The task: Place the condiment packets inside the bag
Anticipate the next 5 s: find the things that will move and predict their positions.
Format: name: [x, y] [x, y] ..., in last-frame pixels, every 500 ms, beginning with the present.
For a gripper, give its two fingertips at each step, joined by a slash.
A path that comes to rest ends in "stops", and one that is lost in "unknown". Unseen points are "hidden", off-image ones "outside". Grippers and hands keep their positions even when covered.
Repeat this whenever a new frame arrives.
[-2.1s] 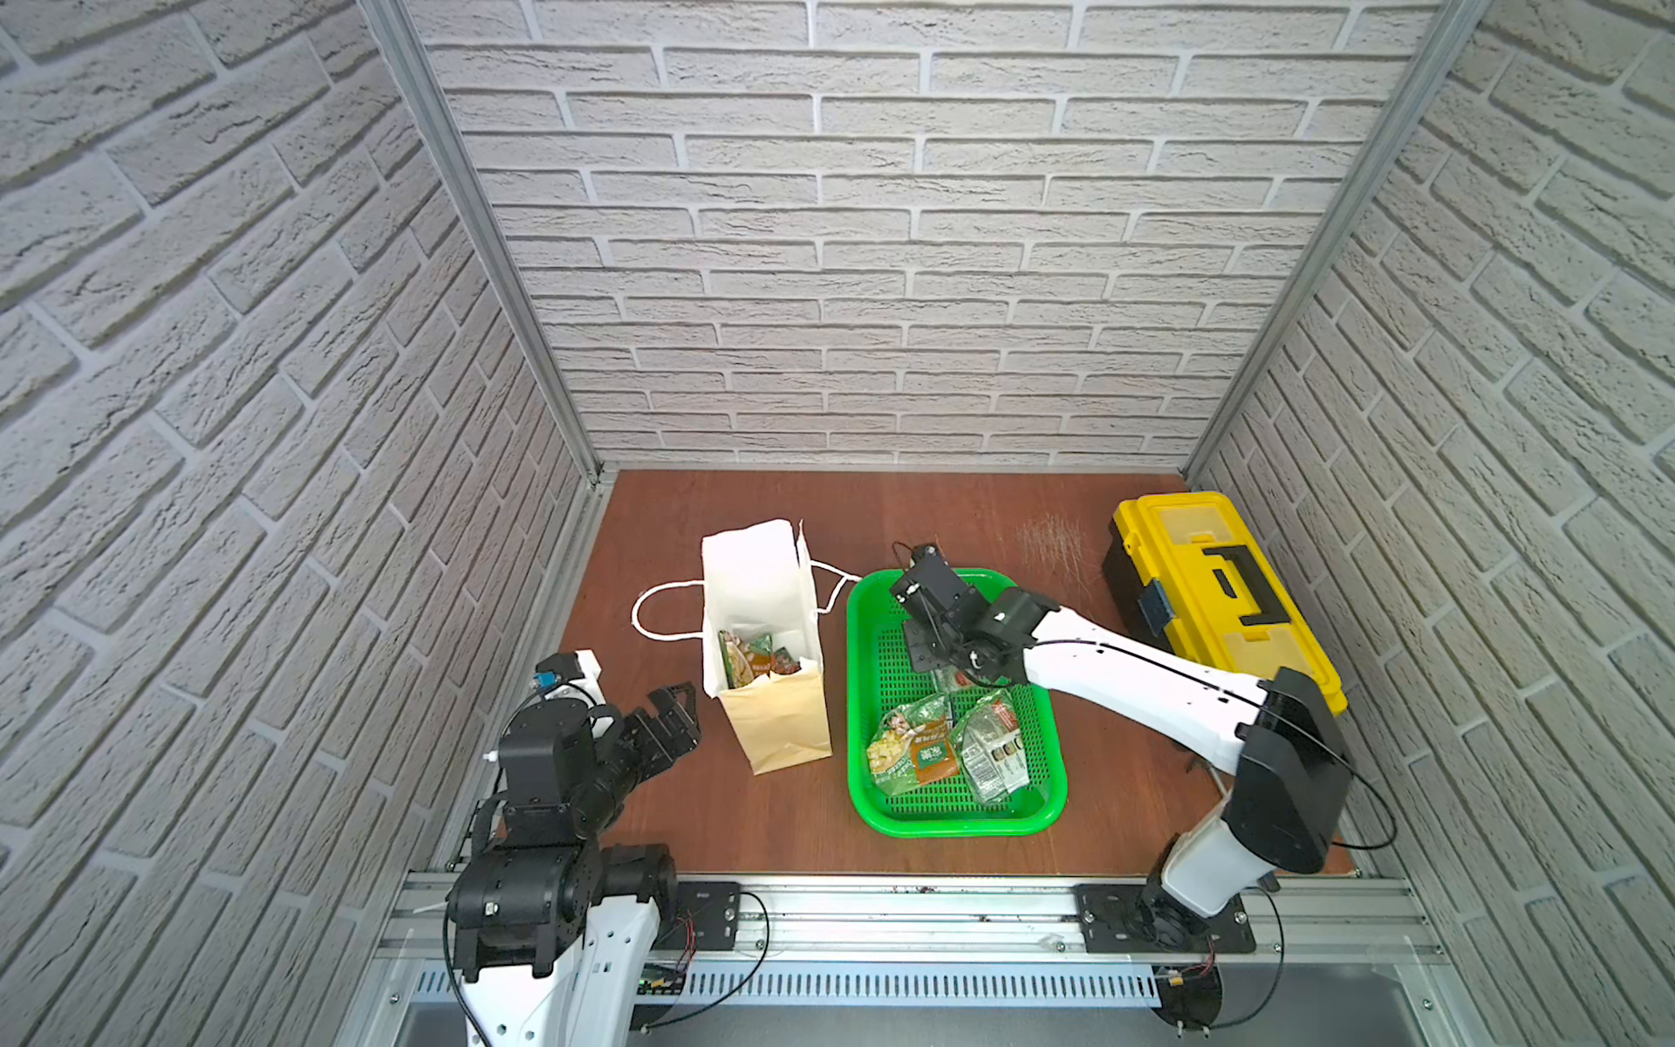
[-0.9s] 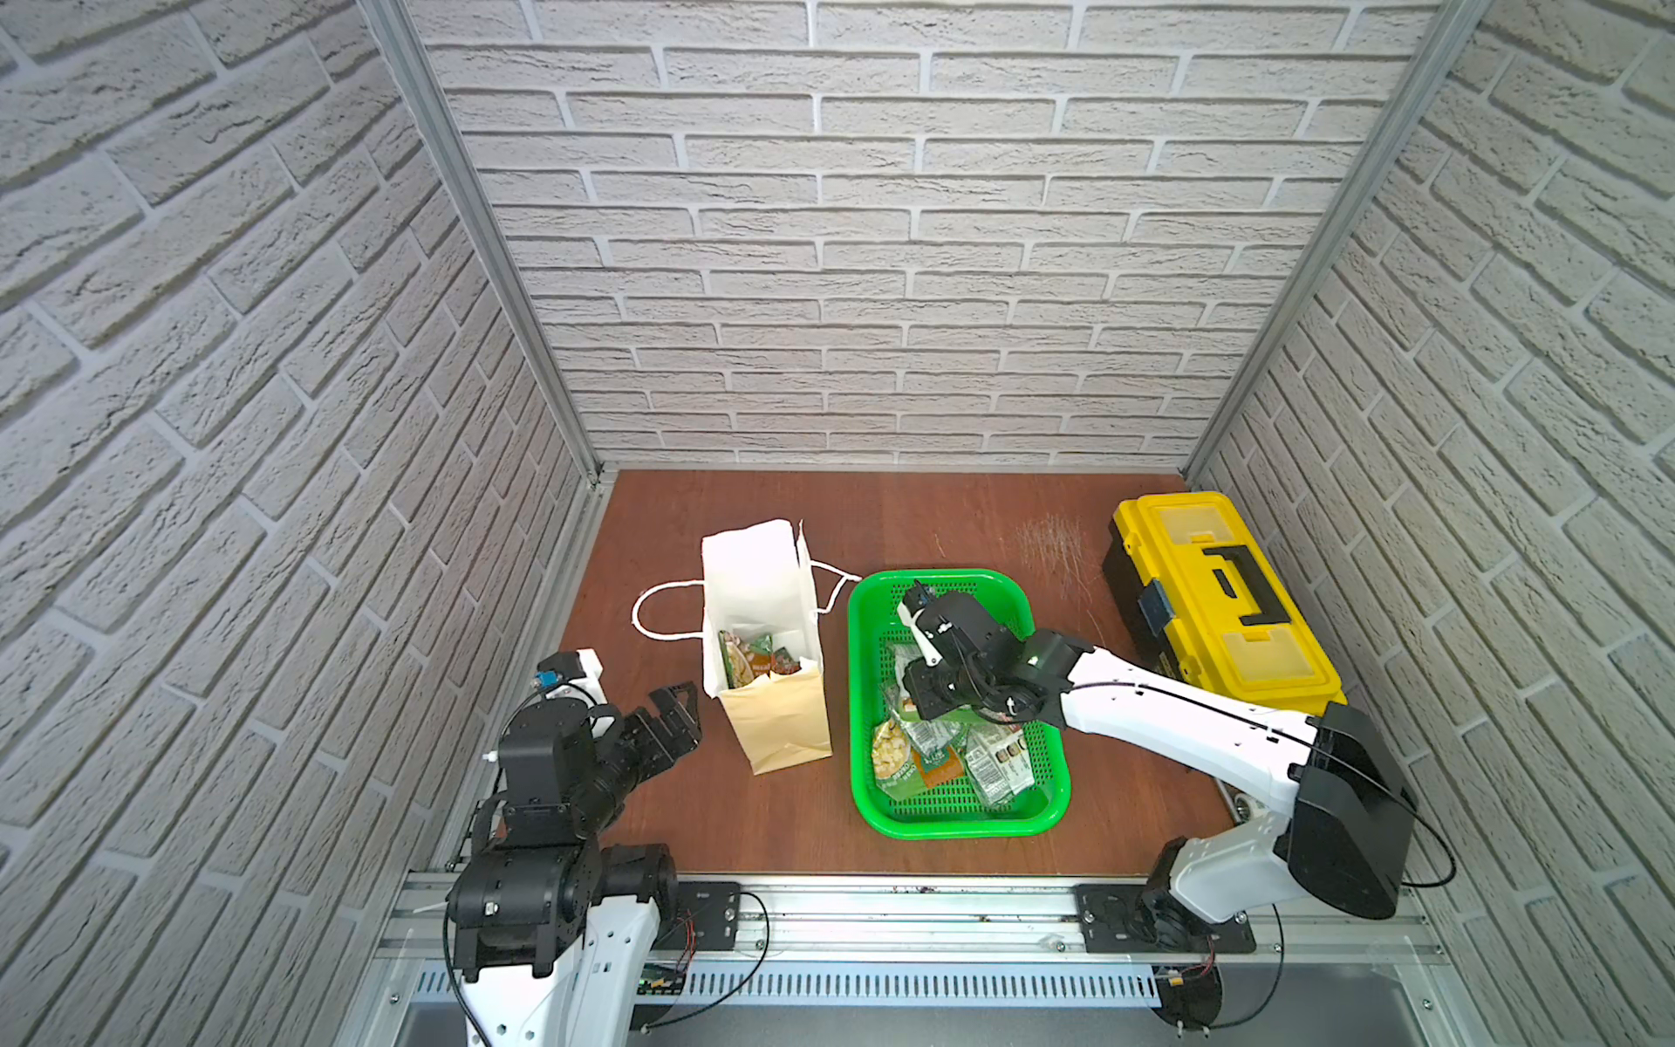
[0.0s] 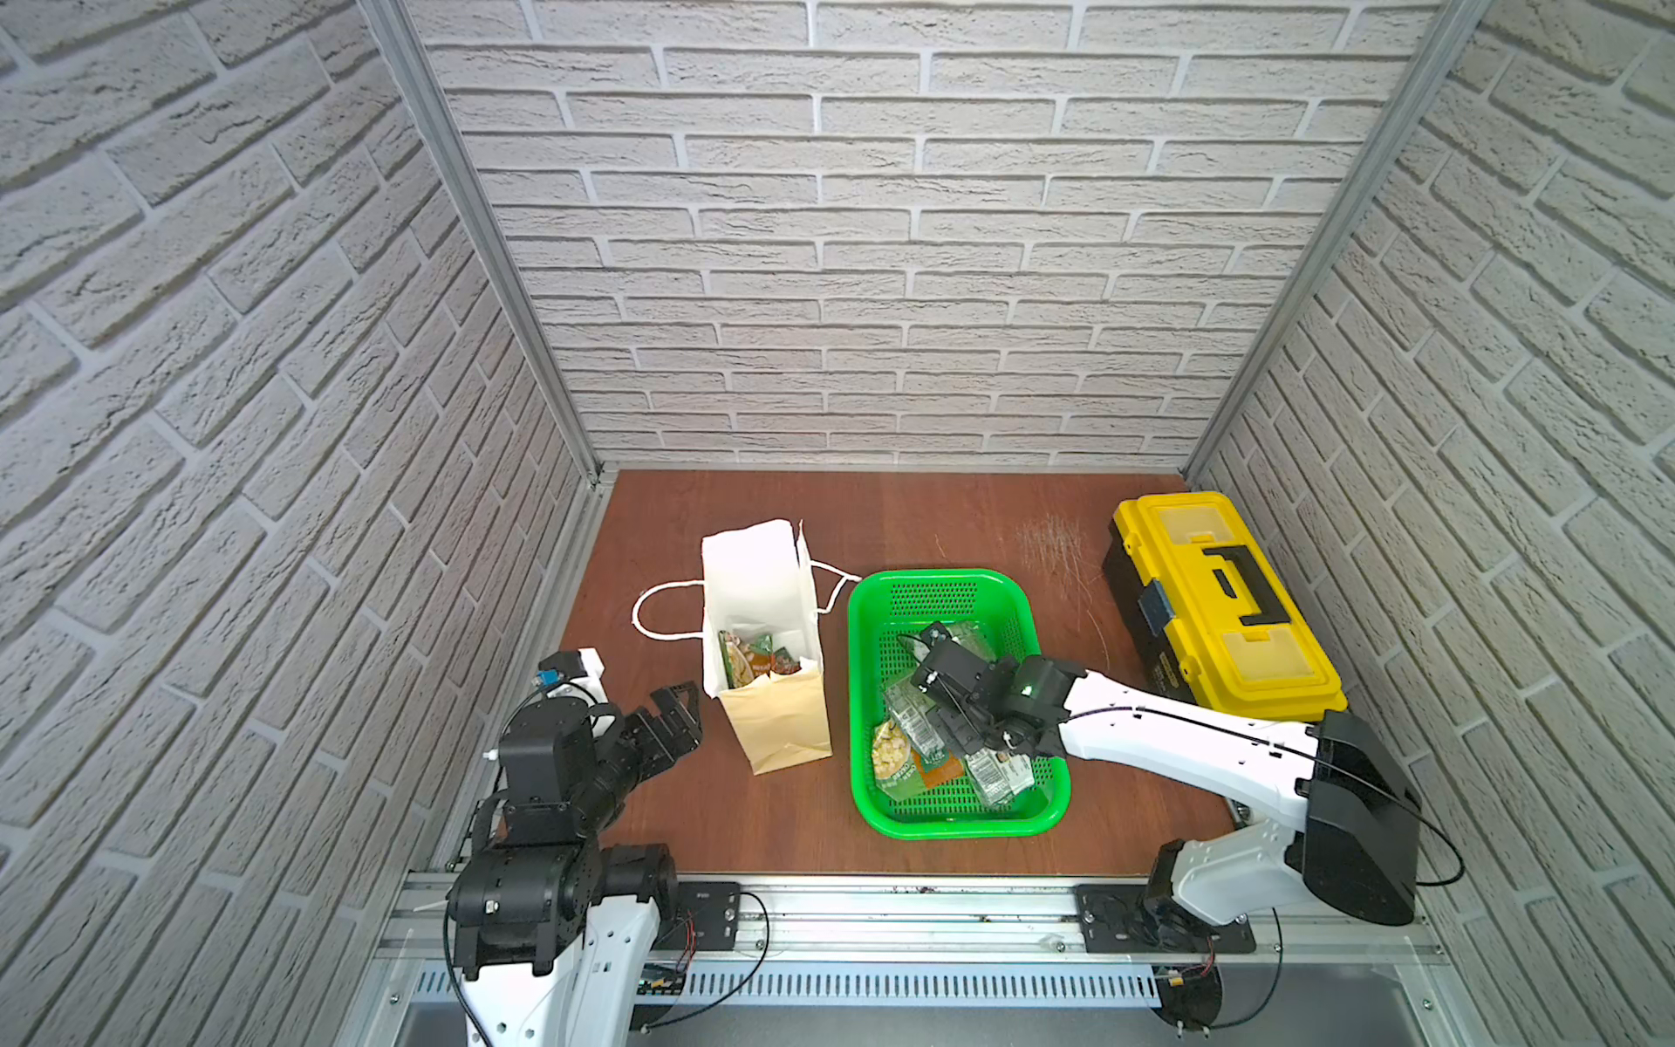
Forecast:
green and orange condiment packet: [950, 652] [948, 652] [928, 595] [904, 529] [825, 499] [762, 560] [740, 606] [753, 640] [759, 657] stops
robot's right gripper: [948, 717]/[997, 681] [949, 722]/[975, 675] [959, 655]/[960, 653] [963, 520]/[965, 518] [846, 479]/[848, 478] [770, 549]/[772, 548] [782, 590]/[784, 589] [754, 579]/[800, 555] [880, 632]/[932, 611] [889, 710]/[938, 690] [910, 747]/[941, 729]

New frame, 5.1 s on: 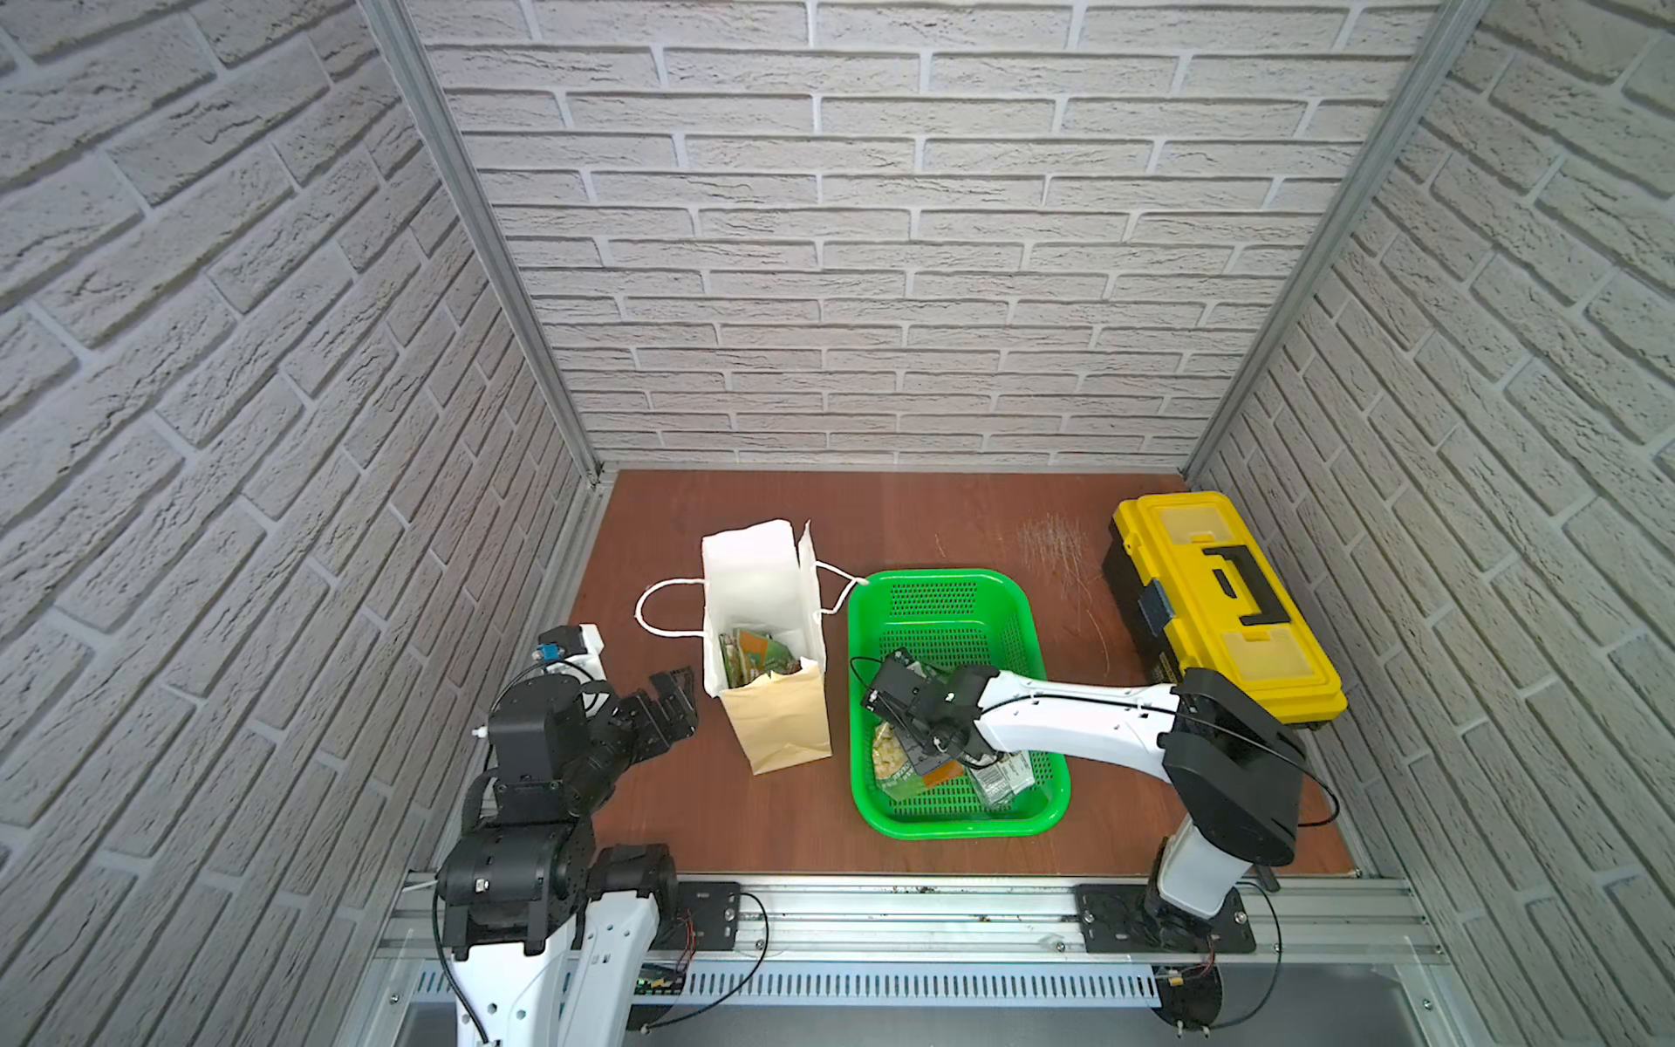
condiment packet with white label: [924, 728] [935, 621] [832, 531] [718, 603] [764, 643] stops
green and orange condiment packet: [913, 751] [913, 751] [913, 751] [913, 751] [913, 751] [913, 751] [913, 751] [913, 749] [910, 725] [891, 631] [817, 584]
robot's right gripper: [927, 738]/[940, 730] [937, 655]/[942, 652] [828, 577]/[832, 573] [727, 645]/[730, 643] [723, 646]/[755, 631] [864, 651]/[904, 627] [897, 718]/[947, 708] [874, 722]/[920, 717] [894, 706]/[899, 706] [892, 606]/[897, 605] [800, 555]/[804, 553]

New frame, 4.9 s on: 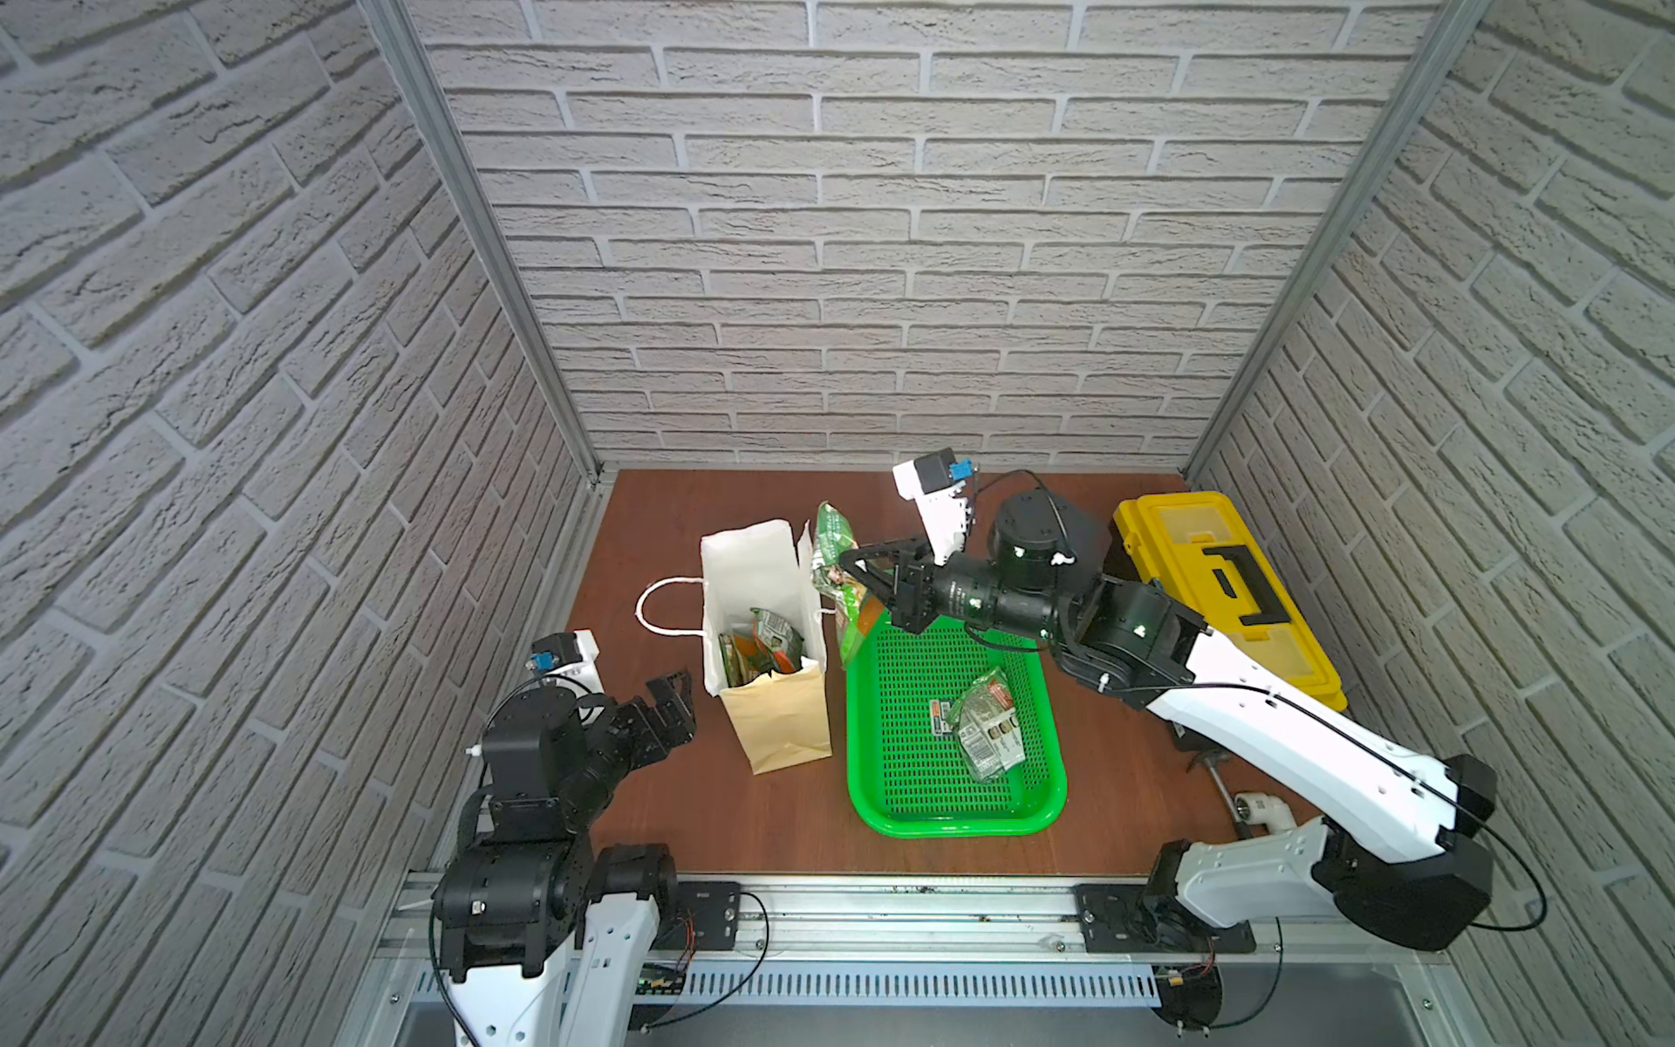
green and orange condiment packet: [845, 581] [741, 592] [756, 654] stops
condiment packet with white label: [987, 728] [987, 728] [987, 728] [987, 728] [987, 728] [979, 725] [962, 710] [935, 631] [837, 558] [772, 591] [771, 619]
robot's left gripper: [616, 701]/[686, 673] [617, 701]/[687, 674] [617, 701]/[687, 674] [617, 701]/[687, 674] [618, 701]/[688, 674] [618, 701]/[688, 674] [618, 701]/[688, 674] [618, 701]/[688, 674] [618, 701]/[688, 674] [617, 702]/[687, 675] [535, 708]/[618, 672]
robot's right gripper: [842, 561]/[846, 559] [734, 567]/[738, 564] [724, 597]/[760, 573] [841, 618]/[885, 588] [945, 686]/[1000, 673] [951, 725]/[1005, 712] [934, 715]/[948, 713] [917, 641]/[925, 639] [830, 543]/[838, 540] [745, 580]/[753, 576] [731, 590]/[772, 566]

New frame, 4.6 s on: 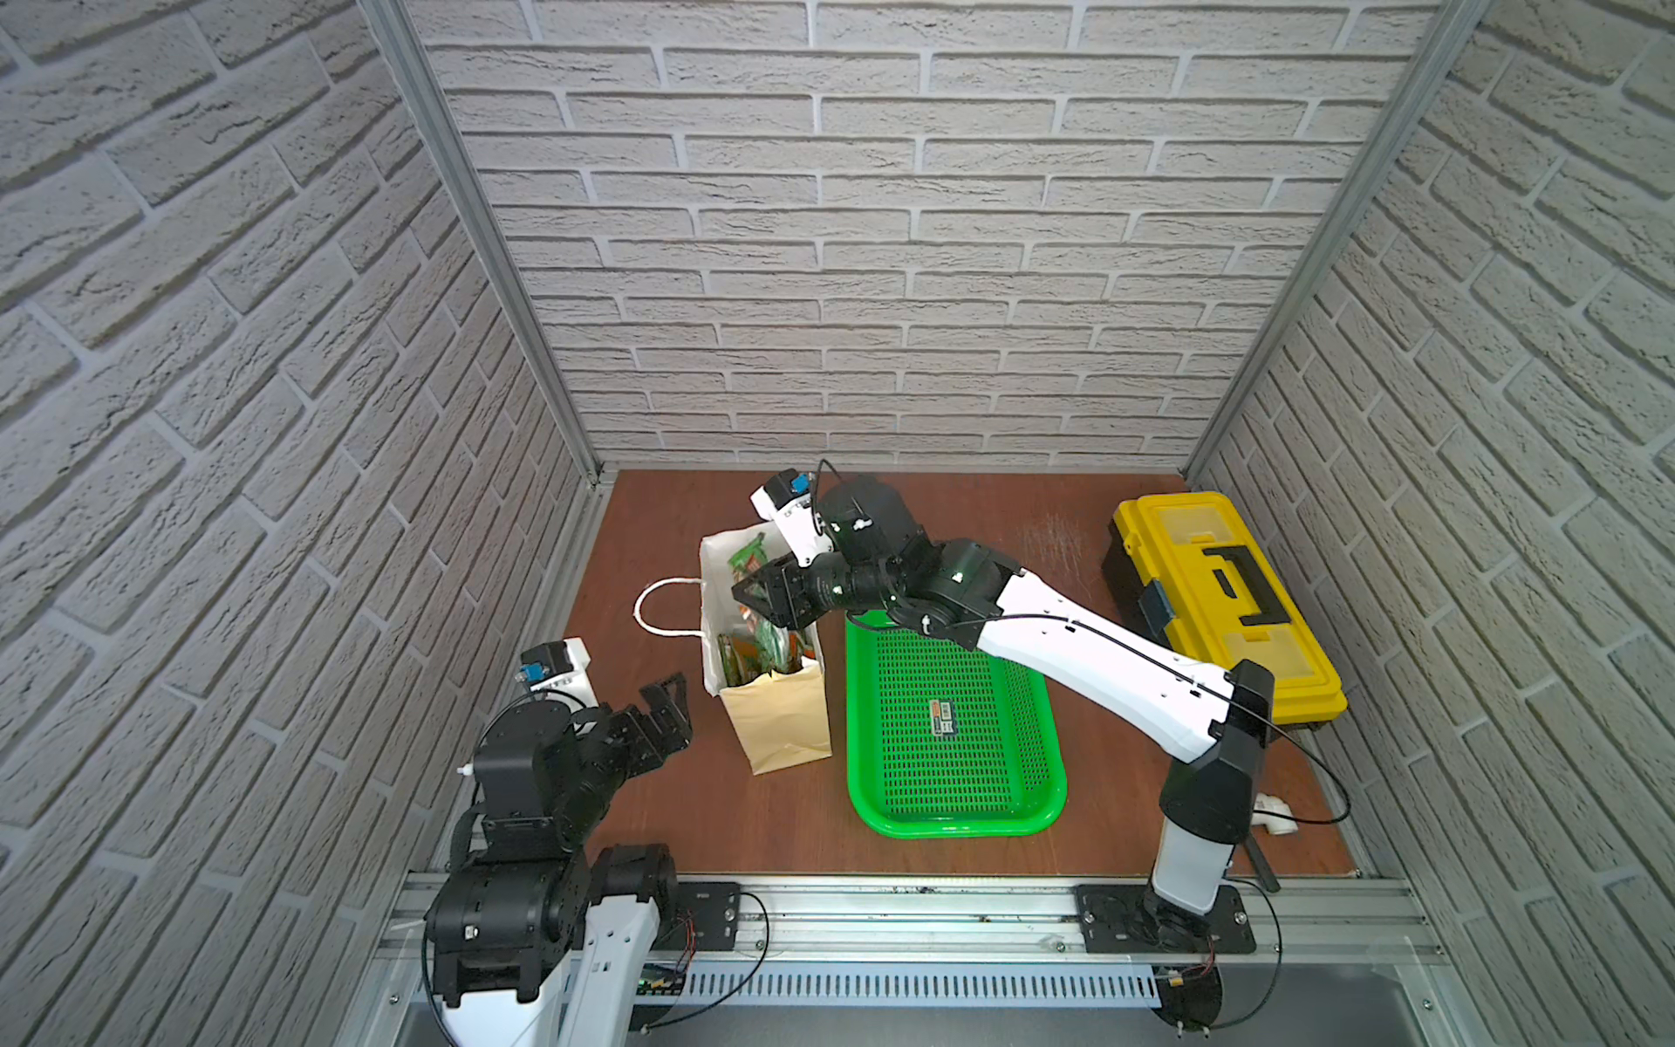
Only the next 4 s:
condiment packet with white label: [762, 602] [773, 624] [783, 641] stops
robot's left gripper: [611, 705]/[681, 676] [511, 716]/[600, 676] [516, 624]/[602, 580] [517, 668]/[576, 608] [564, 672]/[616, 622] [591, 648]/[648, 616] [650, 605]/[711, 602] [670, 608]/[730, 616] [670, 604]/[730, 612]
robot's right gripper: [735, 591]/[755, 580] [748, 589]/[796, 558] [946, 543]/[1013, 518] [1062, 594]/[1131, 596] [1083, 614]/[1150, 621] [1075, 613]/[1139, 618] [1069, 612]/[1133, 612] [1057, 602]/[1119, 598] [1056, 608]/[1117, 603]

